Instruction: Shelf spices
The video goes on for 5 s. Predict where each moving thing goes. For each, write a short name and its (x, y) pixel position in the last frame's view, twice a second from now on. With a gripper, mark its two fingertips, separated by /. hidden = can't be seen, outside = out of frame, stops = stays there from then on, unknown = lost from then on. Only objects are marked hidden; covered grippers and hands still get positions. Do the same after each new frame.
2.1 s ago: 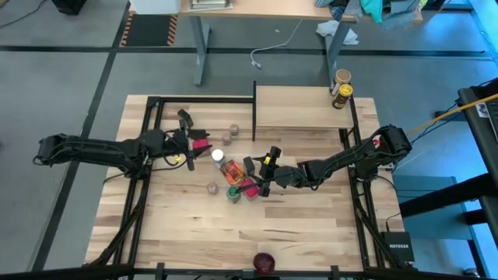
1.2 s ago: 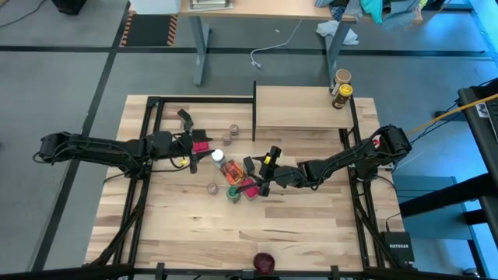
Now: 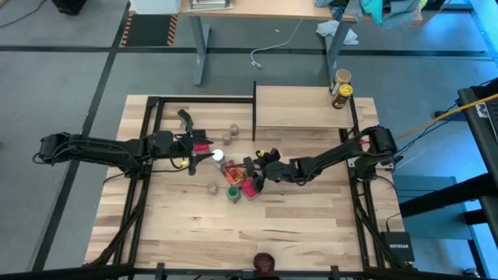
dark green spice jar: (249, 166) (250, 160) (250, 159) (250, 156) (256, 140) (268, 107) (270, 95) stops
robot's right gripper: (246, 172)/(253, 161) (249, 164)/(253, 158) (248, 163)/(253, 156) (249, 161)/(253, 155) (257, 144)/(261, 137) (271, 106)/(275, 101) (271, 99)/(274, 94) (271, 92)/(275, 89) (268, 92)/(273, 88) (267, 92)/(274, 88) (269, 92)/(278, 84)

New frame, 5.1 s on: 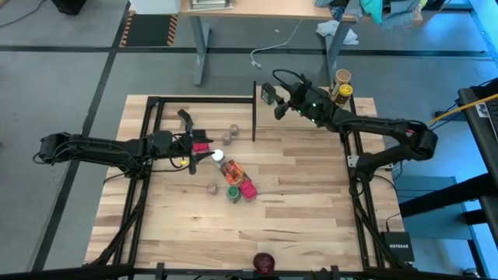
dark green spice jar: (268, 93) (267, 93) (263, 94) (261, 96) (260, 98) (260, 97) (258, 96) (258, 96) (258, 95) (258, 93) (258, 91)
robot's right gripper: (273, 92)/(282, 84) (279, 93)/(288, 87) (269, 93)/(278, 88) (266, 97)/(274, 91) (261, 106)/(268, 98) (265, 95)/(273, 89) (262, 92)/(270, 86) (263, 95)/(271, 87) (257, 109)/(263, 100) (259, 100)/(266, 93) (256, 94)/(264, 87)

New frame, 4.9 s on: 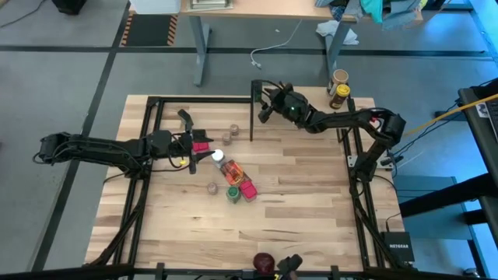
dark green spice jar: (189, 131) (187, 129) (186, 128) hidden (186, 128) (186, 128) (186, 128) (187, 128) (194, 127) (207, 129) (230, 153)
robot's left gripper: (214, 141)/(215, 151) (214, 141)/(215, 151) (208, 129)/(212, 138) (199, 117)/(203, 126) (200, 125)/(203, 133) (201, 126)/(203, 133) (198, 132)/(200, 140) (200, 135)/(201, 141) (199, 127)/(201, 131) (205, 125)/(206, 130) (231, 151)/(230, 157)
robot's right gripper: (257, 96)/(265, 88) (256, 94)/(263, 86) (258, 106)/(266, 96) (257, 122)/(262, 111) (258, 125)/(263, 114) (259, 126)/(264, 114) (259, 125)/(263, 114) (259, 126)/(264, 114) (259, 127)/(264, 116) (256, 137)/(259, 125) (245, 159)/(247, 143)

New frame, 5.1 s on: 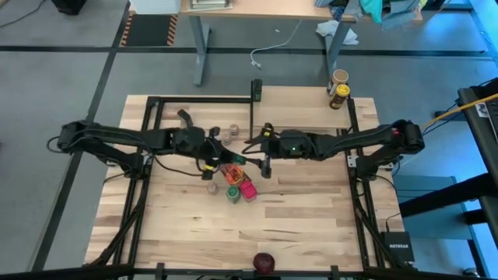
dark green spice jar: (235, 159) (238, 156) (242, 153) (249, 142) (267, 110) (272, 103) (274, 97) (271, 98) (268, 100) (268, 99) (267, 96)
robot's left gripper: (234, 155)/(233, 161) (237, 156)/(236, 162) (238, 155)/(238, 161) (234, 145)/(235, 155) stops
robot's right gripper: (243, 159)/(244, 143) (239, 162)/(240, 150) (240, 159)/(240, 153) (252, 141)/(254, 134) (269, 114)/(274, 109) (271, 106)/(276, 103) (272, 99)/(278, 96) (267, 100)/(275, 96) (268, 108)/(276, 102) (271, 109)/(280, 104) (270, 103)/(278, 97)

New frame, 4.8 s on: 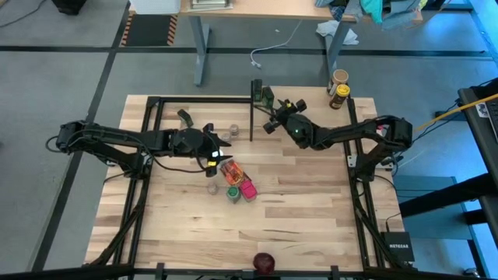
robot's left gripper: (231, 146)/(232, 156) (232, 146)/(233, 156) (232, 146)/(233, 156) (232, 146)/(233, 156) (232, 145)/(233, 155) (233, 145)/(234, 155) (233, 145)/(234, 155) (232, 145)/(233, 155) (229, 146)/(230, 156) (197, 108)/(203, 116) (177, 105)/(185, 110)
robot's right gripper: (271, 105)/(279, 99) (270, 102)/(277, 96) (265, 102)/(272, 96) (266, 101)/(272, 95) (267, 99)/(273, 93) (266, 99)/(273, 93) (263, 100)/(270, 93) (264, 98)/(271, 91) (272, 113)/(278, 104) (274, 123)/(279, 114) (275, 125)/(279, 115)

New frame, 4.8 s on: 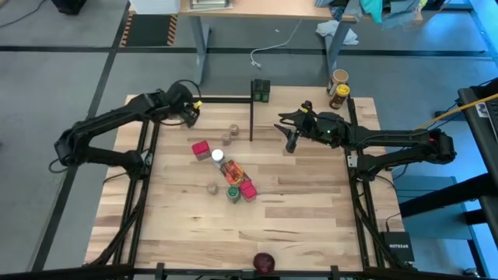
robot's left gripper: (180, 102)/(188, 107) (179, 108)/(187, 111) (180, 112)/(188, 115) (182, 111)/(190, 113) (181, 113)/(189, 115) (184, 114)/(192, 118) (186, 111)/(193, 115) (183, 112)/(192, 118) (182, 120)/(189, 127) (183, 116)/(189, 125) (186, 111)/(188, 122)

